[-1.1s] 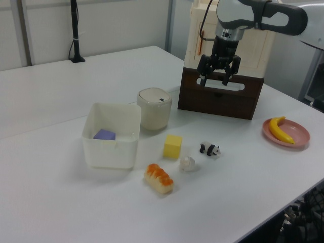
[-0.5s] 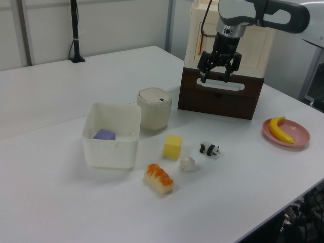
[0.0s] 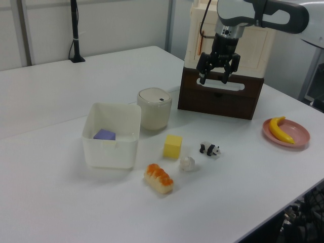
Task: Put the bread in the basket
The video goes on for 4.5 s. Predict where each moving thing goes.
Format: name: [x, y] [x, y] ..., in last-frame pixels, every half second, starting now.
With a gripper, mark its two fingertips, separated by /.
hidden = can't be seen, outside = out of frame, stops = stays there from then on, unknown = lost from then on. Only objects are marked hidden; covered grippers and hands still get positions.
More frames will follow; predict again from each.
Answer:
bread loaf: [158, 179] [158, 179] [158, 179] [158, 179] [158, 178] [156, 170] [147, 117] [130, 127] [125, 142] [127, 144]
gripper: [223, 83]/[203, 84] [220, 92]/[201, 95] [206, 107]/[188, 112] [181, 149]/[162, 157] [175, 171]/[157, 183] [164, 171]/[158, 175] [157, 115]/[153, 116] [132, 115]/[122, 114] [142, 116]/[118, 114] [193, 92]/[171, 96]

